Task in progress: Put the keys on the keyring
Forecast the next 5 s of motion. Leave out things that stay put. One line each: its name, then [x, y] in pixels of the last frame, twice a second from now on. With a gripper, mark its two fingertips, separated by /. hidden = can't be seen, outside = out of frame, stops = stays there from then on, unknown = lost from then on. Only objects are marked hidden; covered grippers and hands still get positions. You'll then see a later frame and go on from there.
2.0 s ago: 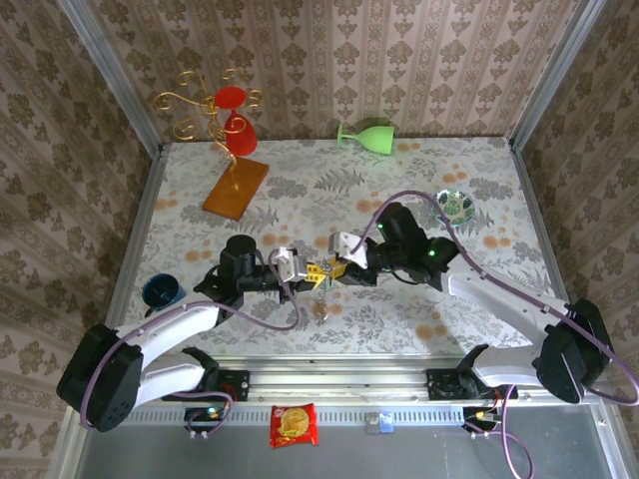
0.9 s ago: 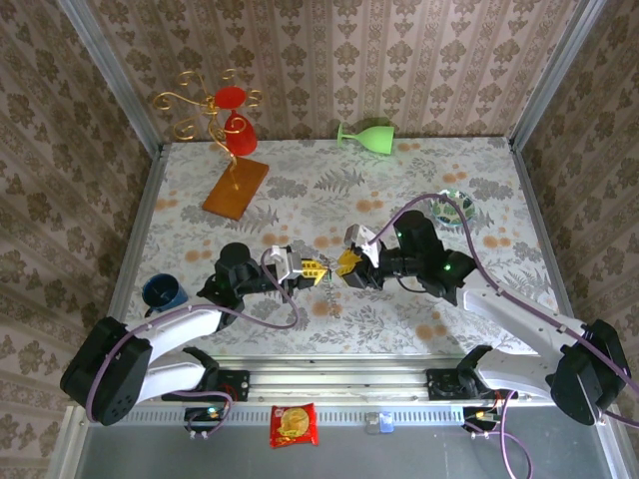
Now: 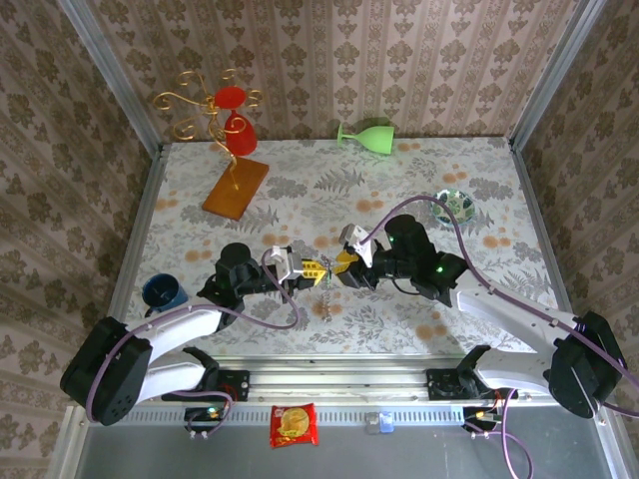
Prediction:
robot's right gripper: [333, 271]/[337, 260] [332, 273]/[332, 272] [331, 275]/[332, 273] [331, 273]/[333, 264] [331, 270]/[331, 270] [331, 275]/[331, 274] [327, 277]/[327, 270] [335, 277]/[337, 266] [330, 273]/[332, 264] [330, 273]/[330, 272] [329, 277]/[329, 276]

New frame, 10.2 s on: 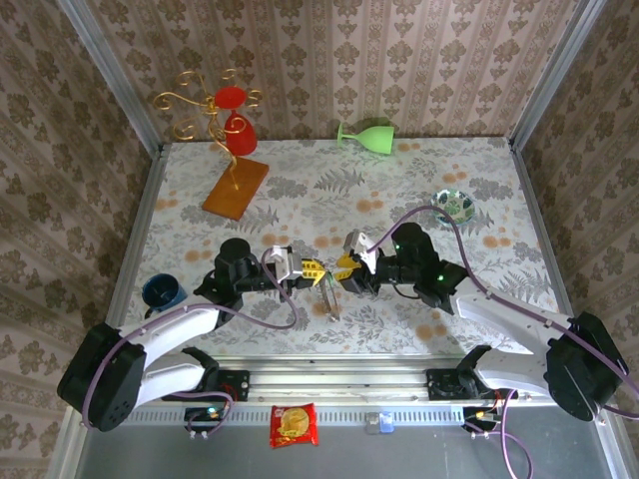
robot's right gripper: [334, 276]/[338, 265] [331, 275]/[332, 268] [333, 273]/[333, 272] [329, 276]/[330, 269] [327, 271]/[328, 267] [329, 270]/[329, 270] [327, 274]/[327, 273] [335, 275]/[336, 265] stops

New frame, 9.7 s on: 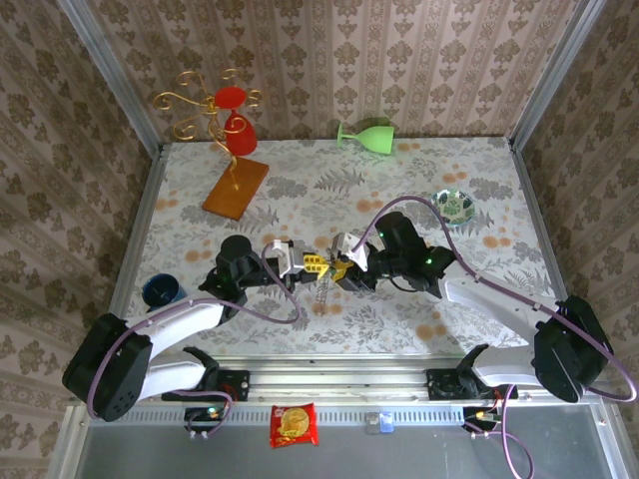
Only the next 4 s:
key with green tag: [330, 271] [333, 270] [334, 270] [329, 273] [330, 276] [338, 280] [345, 284] stops
robot's left gripper: [329, 265]/[329, 266] [329, 269]/[329, 269] [327, 272]/[327, 273] [321, 256]/[325, 272] [228, 219]/[250, 225] [208, 233]/[232, 234] [199, 230]/[237, 232] [191, 231]/[228, 231] [195, 230]/[230, 231]
robot's right gripper: [332, 278]/[334, 268] [334, 273]/[335, 272] [338, 271]/[338, 269] [344, 269]/[344, 268] [295, 267]/[295, 266] [315, 270]/[315, 269] [356, 285]/[358, 266] [407, 237]/[435, 226] [417, 228]/[451, 223]

